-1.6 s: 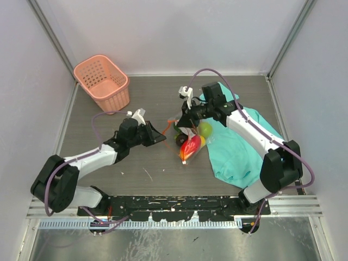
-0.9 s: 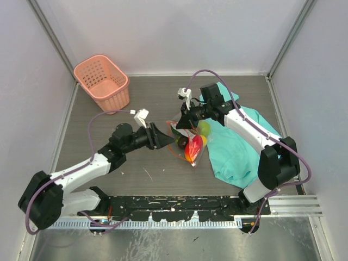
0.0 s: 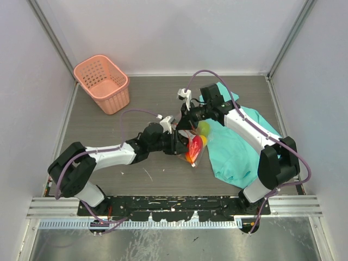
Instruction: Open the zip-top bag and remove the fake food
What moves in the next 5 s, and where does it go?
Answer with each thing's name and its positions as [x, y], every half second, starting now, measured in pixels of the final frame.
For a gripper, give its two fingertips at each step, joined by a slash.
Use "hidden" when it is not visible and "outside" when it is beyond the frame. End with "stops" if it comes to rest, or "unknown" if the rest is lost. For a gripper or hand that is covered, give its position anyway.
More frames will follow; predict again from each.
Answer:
red-orange mango: [194, 148] [194, 149] [195, 150] [193, 151] [190, 152] [188, 154] [185, 156] [182, 158] [180, 158] [178, 158] [174, 157]
brown kiwi: hidden hidden [190, 131] [190, 132] [190, 133] [188, 134] [186, 135] [185, 136] stops
yellow pear: [202, 141] [202, 141] [203, 141] [202, 142] [201, 145] [200, 147] [198, 149] [197, 151] [195, 152] [194, 153] [192, 153]
light green round fruit: [203, 128] [203, 128] [202, 128] hidden hidden hidden [204, 138] stops
robot's left gripper: [184, 149]/[188, 149] [185, 149]/[191, 149] [184, 149]/[191, 149] [184, 149]/[191, 150] [184, 150]/[192, 151] [180, 152]/[191, 152] [177, 154]/[189, 155] [175, 157]/[186, 159] [174, 159]/[185, 160] [176, 159]/[185, 159] [171, 156]/[181, 157]
robot's right gripper: [176, 128]/[176, 128] [178, 130]/[179, 125] [200, 125]/[202, 120] [203, 143]/[203, 143] [199, 147]/[199, 147] [193, 150]/[193, 150] [191, 149]/[191, 149] [190, 149]/[190, 149] [187, 151]/[187, 151] stops

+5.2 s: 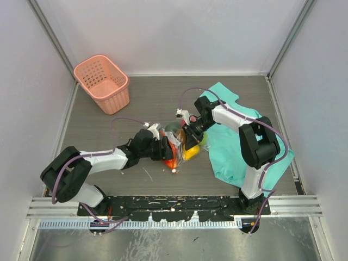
red-orange mango: [170, 156] [168, 150] [166, 148] [159, 149] [149, 138] [136, 120] [119, 97] [111, 86] [103, 80] [102, 79] [109, 87]
yellow pear: [191, 152] [195, 144] stops
light green round fruit: [201, 138] [196, 126] stops
red apple: [188, 123] [183, 117] stops
robot's left gripper: [168, 156]/[177, 155] [165, 152]/[173, 149] [163, 151]/[171, 147] [156, 151]/[164, 149] [146, 138]/[156, 137] [133, 125]/[143, 122] [117, 101]/[126, 96] [108, 91]/[115, 83] [97, 82]/[104, 72] [94, 84]/[104, 68] [92, 83]/[103, 67]
robot's right gripper: [186, 149]/[186, 149] [190, 144]/[190, 143] [189, 140]/[189, 140] [190, 138]/[190, 134] [192, 138]/[192, 132] stops

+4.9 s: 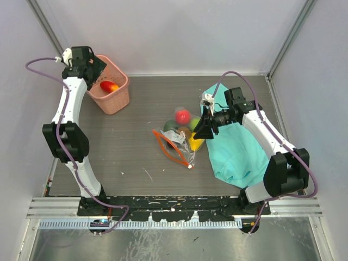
clear zip-top bag with orange zipper: [181, 136] [181, 136] [181, 136] [181, 136] [181, 136] [181, 136] [181, 136] [182, 137] [184, 140] [186, 142] [188, 144]
brown kiwi: [184, 133] [184, 133] [184, 133] [184, 133] [184, 133] [184, 133] [184, 133] [184, 134] [185, 138] [185, 142] [186, 145]
light green round fruit: [196, 125] [196, 125] [196, 125] [196, 125] [196, 125] [196, 125] [196, 125] [197, 126] [199, 129] [202, 132] [203, 133]
red apple: [183, 116] [183, 116] [183, 116] [183, 116] [183, 116] [183, 116] [183, 116] hidden hidden [193, 124] [193, 124]
robot's left gripper: [92, 83]/[103, 67] [93, 85]/[104, 68] [106, 92]/[118, 76] [126, 115]/[137, 107] [156, 140]/[162, 143] [166, 154]/[170, 157] [169, 149]/[174, 156] [169, 142]/[177, 152] [165, 139]/[176, 149] [165, 139]/[177, 148] [166, 138]/[176, 145]
robot's right gripper: [194, 137]/[194, 131] [194, 137]/[194, 131] [194, 137]/[194, 131] [194, 137]/[194, 131] [194, 137]/[195, 130] [192, 134]/[195, 129] [189, 131]/[192, 127] [173, 123]/[175, 120] [176, 135]/[176, 134] [177, 139]/[177, 139] [176, 142]/[176, 142]

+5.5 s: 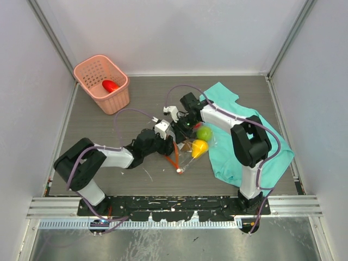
dark purple round fruit: [169, 147] [167, 150] [164, 154] [160, 152] [155, 145] [148, 135] [139, 122] [129, 109] [117, 95] [108, 84] [103, 77]
robot's left gripper: [167, 140]/[176, 145] [164, 146]/[173, 150] [161, 154]/[169, 155] [158, 151]/[165, 150] [155, 144]/[161, 142] [146, 135]/[152, 133] [139, 124]/[144, 119] [129, 110]/[133, 103] [112, 98]/[118, 89] [105, 89]/[111, 78] [98, 82]/[104, 71]
robot's right gripper: [177, 143]/[177, 142] [180, 140]/[180, 139] [180, 135]/[180, 135] [182, 132]/[182, 131] [184, 131]/[184, 130] [185, 129]/[185, 128] [187, 126]/[187, 125] [188, 126]/[189, 124] stops

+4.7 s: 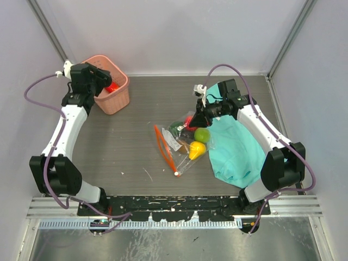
brown kiwi: [184, 147] [184, 147] [184, 147] [184, 147] [184, 147] [184, 147] [184, 147] [184, 148] [182, 148] [178, 150] [172, 152]
robot's left gripper: [101, 84]/[107, 73] [97, 80]/[103, 69] [95, 85]/[105, 69] [113, 96]/[123, 86] [129, 113]/[137, 110] [154, 145]/[160, 150] [163, 153]/[165, 157] [164, 154]/[165, 158] [166, 151]/[169, 158] [165, 146]/[174, 158] [166, 144]/[177, 154]
robot's right gripper: [189, 126]/[190, 124] [190, 125]/[190, 124] [197, 122]/[198, 120] [205, 129]/[207, 123] [210, 140]/[212, 133] [203, 142]/[203, 131] [192, 150]/[188, 143] [187, 143]/[185, 138] [185, 144]/[184, 141] [184, 149]/[183, 147] [180, 151]/[180, 149]

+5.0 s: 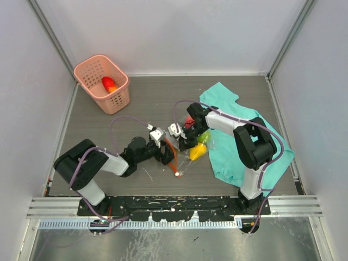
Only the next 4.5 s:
brown kiwi: [171, 152] [170, 152] [169, 152] [170, 151] [171, 151] [171, 151] [170, 151] [168, 153] [164, 153] [157, 152]
robot's left gripper: [167, 143]/[177, 153] [168, 143]/[177, 151] [169, 144]/[177, 150] [170, 144]/[179, 148] [167, 146]/[179, 148] [167, 146]/[177, 147] [166, 146]/[177, 147] [163, 148]/[172, 150] [159, 148]/[168, 148] [152, 148]/[161, 147]
robot's right gripper: [180, 151]/[179, 149] [180, 145]/[179, 144] [177, 139]/[177, 139] [175, 140]/[175, 140] [175, 142]/[175, 142] [176, 146]/[176, 145] [176, 145]/[176, 145] [177, 145]/[177, 144] [176, 144]/[176, 142] [176, 142]/[176, 141]

